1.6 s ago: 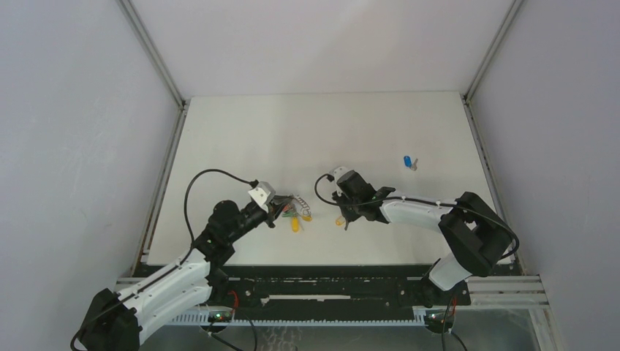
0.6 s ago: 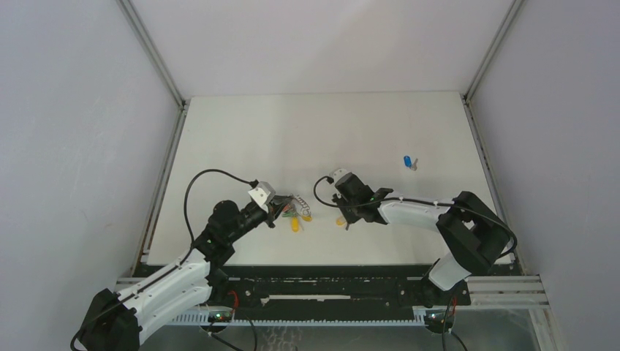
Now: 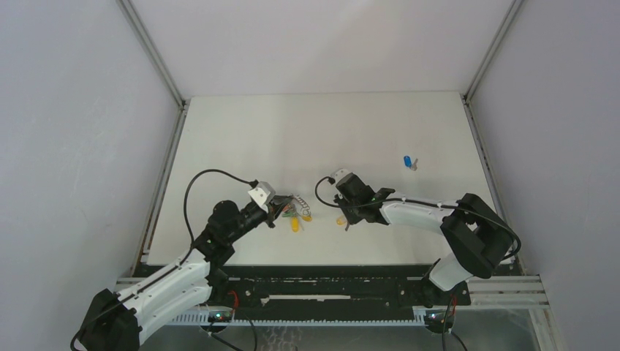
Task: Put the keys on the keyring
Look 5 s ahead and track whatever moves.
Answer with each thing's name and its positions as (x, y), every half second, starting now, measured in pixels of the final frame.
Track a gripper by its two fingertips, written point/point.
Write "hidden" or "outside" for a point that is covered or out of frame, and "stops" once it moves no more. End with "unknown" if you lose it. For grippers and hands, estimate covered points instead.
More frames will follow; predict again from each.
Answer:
keyring with colored tagged keys: (297, 211) (297, 211) (297, 211) (297, 211) (300, 210) (306, 220) (309, 229) (311, 231) (312, 235) stops
key with yellow tag: (343, 223) (343, 223) (344, 223) (342, 219) (335, 208) (328, 216) (323, 224) (322, 224) hidden hidden hidden
robot's left gripper: (291, 198)/(291, 198) (291, 198)/(291, 198) (291, 198)/(291, 198) (290, 196)/(290, 196) (294, 197)/(294, 197) (302, 209)/(302, 209) (308, 217)/(308, 217) (308, 222)/(308, 222) stops
robot's right gripper: (348, 216)/(350, 215) (348, 216)/(349, 215) (348, 215)/(348, 214) (349, 210)/(349, 209) (338, 198)/(338, 198) (330, 212)/(330, 211) (322, 217)/(322, 217) (318, 216)/(318, 216) (316, 217)/(316, 217) (314, 222)/(314, 222) (316, 225)/(315, 224)

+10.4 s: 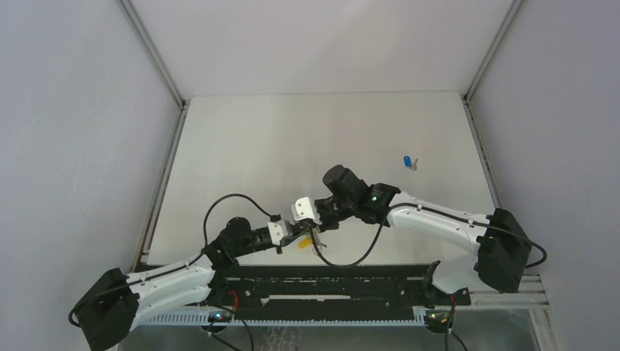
keyring with colored tagged keys: (312, 239) (311, 239) (311, 239) (310, 238) (305, 230) (299, 222) (296, 220) (296, 218) stops
key with yellow tag: hidden hidden (310, 226) (310, 225) (311, 224) hidden (354, 229) (348, 222) stops
robot's left gripper: (309, 230)/(309, 230) (307, 230)/(307, 230) (308, 226)/(308, 226) (308, 226)/(308, 226) (301, 218)/(301, 218) (290, 206)/(290, 206) (289, 205)/(289, 205) (288, 205)/(288, 205) (286, 203)/(286, 203) stops
robot's right gripper: (305, 228)/(305, 228) (308, 227)/(308, 226) (307, 224)/(307, 223) (303, 222)/(303, 221) (323, 212)/(323, 212) (348, 224)/(348, 223) (343, 218)/(343, 217) (334, 208)/(337, 206) (332, 203)/(338, 199) (336, 212)/(341, 209) (337, 214)/(341, 212)

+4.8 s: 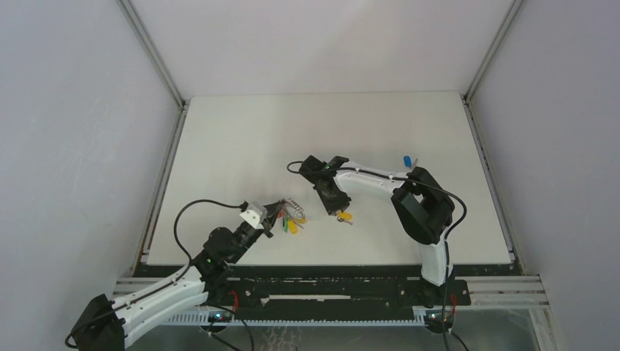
key with yellow tag: (345, 218) (345, 218) (346, 217) (346, 213) (346, 214) (345, 217) (345, 220) (345, 220) (342, 220) (340, 211) (341, 206)
robot's right gripper: (337, 213)/(341, 211) (337, 213)/(341, 211) (339, 212)/(340, 211) (339, 211)/(339, 211) (337, 204)/(337, 204) (334, 217)/(335, 216) (337, 220)/(339, 218) (337, 220)/(338, 218) (337, 218)/(338, 218) (339, 200)/(339, 199) (342, 205)/(342, 205)

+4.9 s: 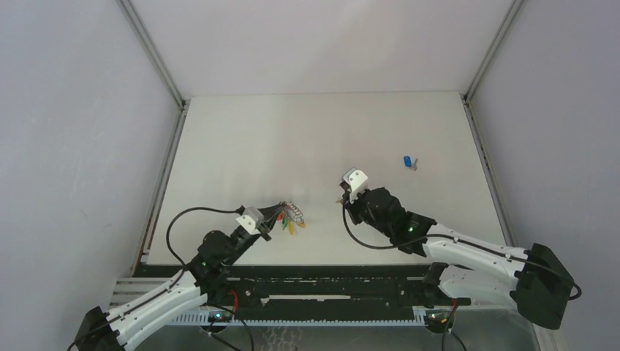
key with yellow tag: (340, 202) (347, 227) hidden hidden (334, 213) (338, 211) stops
robot's right gripper: (341, 201)/(342, 201) (351, 225)/(352, 224) (353, 228)/(354, 227) (344, 212)/(344, 212) (335, 208)/(336, 208) (328, 203)/(331, 200) (328, 207)/(331, 203) stops

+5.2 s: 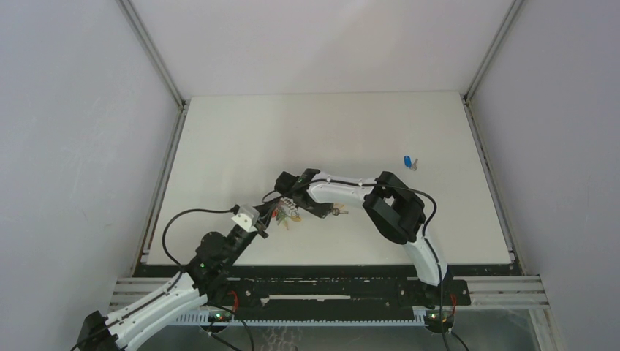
keyring with colored tagged keys: (287, 211) (287, 212) (292, 214) (298, 215) (305, 219) (309, 228) stops
key with yellow tag: (339, 209) hidden hidden hidden (324, 207) (320, 213) (316, 220) stops
robot's left gripper: (277, 200)/(277, 200) (279, 202)/(279, 202) (281, 204)/(281, 204) (290, 210)/(290, 210) (301, 206)/(301, 206) (309, 220)/(309, 220) stops
robot's right gripper: (332, 208)/(332, 208) (332, 202)/(332, 202) (330, 200)/(330, 199) (325, 199)/(325, 199) (324, 201)/(324, 200) (317, 213)/(317, 212) (315, 221)/(315, 220) stops

